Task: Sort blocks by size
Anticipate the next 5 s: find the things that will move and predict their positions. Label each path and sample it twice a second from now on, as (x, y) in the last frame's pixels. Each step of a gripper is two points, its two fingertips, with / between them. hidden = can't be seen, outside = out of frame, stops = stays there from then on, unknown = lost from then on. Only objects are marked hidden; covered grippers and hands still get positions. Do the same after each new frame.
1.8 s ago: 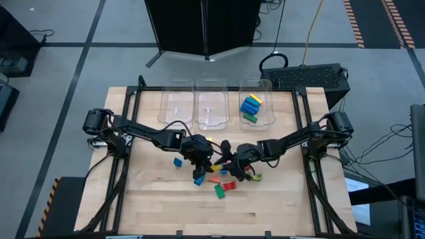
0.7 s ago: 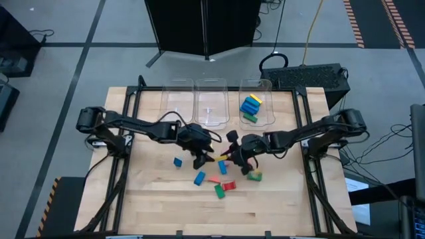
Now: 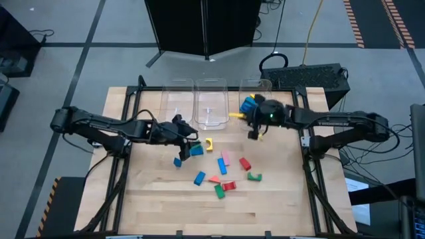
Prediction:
yellow rectangular block: (236, 115) (250, 97) stops
robot's left gripper: (198, 132)/(200, 142) (191, 136)/(196, 145) (195, 141)/(200, 150) (198, 143)/(202, 152) (198, 141)/(202, 150) (207, 148)/(208, 159) (216, 150)/(216, 160) (219, 150)/(216, 160) (222, 145)/(218, 154) (225, 147)/(219, 156) (228, 150)/(222, 157)
robot's right gripper: (239, 118)/(239, 115) (253, 98)/(254, 96) (253, 96)/(254, 95) (251, 96)/(253, 94) (251, 95)/(254, 92) (249, 109)/(250, 105) (251, 129)/(252, 124) (249, 139)/(250, 134) (249, 142)/(249, 137) (254, 143)/(254, 139) (255, 144)/(256, 139)

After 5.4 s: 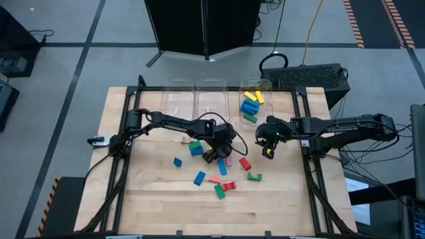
robot's left gripper: (230, 150)/(223, 157) (231, 149)/(225, 157) (231, 141)/(228, 150) (230, 140)/(227, 149) (225, 140)/(223, 149) (227, 140)/(225, 149) (226, 141)/(224, 151) (234, 143)/(232, 152) (229, 137)/(228, 147) (224, 138)/(223, 148) (232, 138)/(231, 147)
robot's right gripper: (255, 143)/(256, 138) (253, 142)/(254, 137) (252, 147)/(253, 142) (243, 154)/(243, 149) (236, 156)/(236, 151) (235, 158)/(234, 153) (232, 160)/(232, 155) (233, 165)/(232, 160) (235, 162)/(234, 157) stops

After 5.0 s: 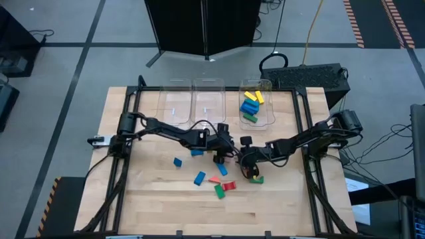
pink rectangular block: (226, 156) (226, 156) (226, 156) (228, 159) (229, 163) hidden hidden hidden (237, 145) (241, 132) (247, 110)
robot's left gripper: (232, 138)/(231, 147) (222, 138)/(222, 148) (219, 134)/(220, 145) (218, 134)/(218, 145) (217, 135)/(218, 145) (215, 135)/(216, 145) (213, 135)/(214, 145) (206, 131)/(208, 141) (200, 131)/(204, 141) (206, 145)/(207, 156) (209, 148)/(210, 159)
robot's right gripper: (235, 161)/(234, 156) (229, 155)/(228, 150) (229, 153)/(228, 150) (230, 158)/(230, 156) (234, 159)/(232, 156) (234, 165)/(227, 157) (234, 167)/(229, 161) (235, 165)/(232, 162) (237, 157)/(235, 154) (242, 126)/(242, 122) (248, 110)/(249, 107)

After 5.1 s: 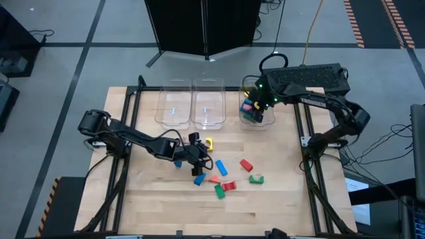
long blue rectangular block: (221, 168) (221, 168) (221, 168) (221, 168) (222, 168) (224, 167) (228, 163) (234, 156) (239, 153) stops
robot's left gripper: (210, 149)/(211, 159) (214, 151)/(214, 161) (217, 153)/(217, 163) (218, 159)/(216, 169) (222, 158)/(218, 168) (223, 161)/(220, 169) (224, 160)/(223, 164) (232, 153)/(231, 158) (237, 150)/(237, 155) stops
robot's right gripper: (249, 110)/(250, 107) (248, 113)/(250, 110) (248, 112)/(250, 108) (250, 105)/(253, 101) (257, 116)/(259, 111) (257, 126)/(258, 119) (254, 135)/(255, 129) (247, 149)/(247, 142) (245, 157)/(244, 147) (241, 155)/(242, 146) (242, 153)/(242, 149)

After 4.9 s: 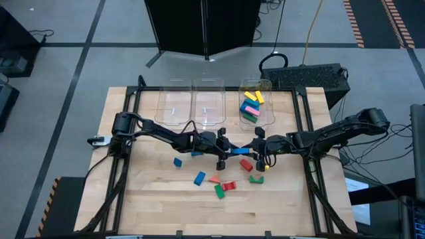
pink rectangular block: (252, 111) (252, 111) (252, 111) (252, 111) (252, 111) (256, 113) (260, 116) stops
long blue rectangular block: (241, 151) (241, 150) (250, 125) (256, 102) (252, 102) stops
robot's left gripper: (239, 149)/(239, 154) (237, 145)/(237, 156) (227, 143)/(228, 156) (224, 143)/(225, 155) (223, 143)/(224, 155) (221, 143)/(223, 155) (216, 144)/(218, 156) (203, 142)/(206, 153) (197, 148)/(199, 157) (192, 151)/(194, 160) (193, 152)/(194, 161)
robot's right gripper: (242, 153)/(242, 149) (242, 152)/(242, 148) (253, 123)/(255, 119) (256, 105)/(259, 102) (251, 102)/(254, 99) (249, 106)/(253, 101) (251, 100)/(255, 95) (251, 107)/(254, 102) (247, 115)/(249, 109) stops

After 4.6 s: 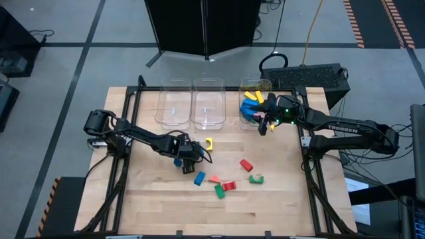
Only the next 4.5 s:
blue arch block: (197, 151) (198, 152) (205, 152) (216, 151) (222, 151) (222, 146) (218, 129) (214, 111) (210, 103) (207, 105)
robot's left gripper: (192, 151)/(194, 160) (193, 152)/(195, 161) (201, 153)/(201, 159) (212, 150)/(213, 155) (218, 148)/(218, 154) (218, 147)/(218, 155) (204, 141)/(205, 150) (194, 142)/(197, 150) (191, 144)/(193, 152) (191, 143)/(194, 150)
robot's right gripper: (247, 115)/(249, 109) (246, 117)/(249, 111) (238, 133)/(238, 126) (228, 152)/(227, 142) (223, 154)/(221, 144) (223, 152)/(222, 147) (220, 140)/(220, 136) (216, 115)/(217, 110) (210, 104)/(211, 100) (207, 106)/(208, 103)

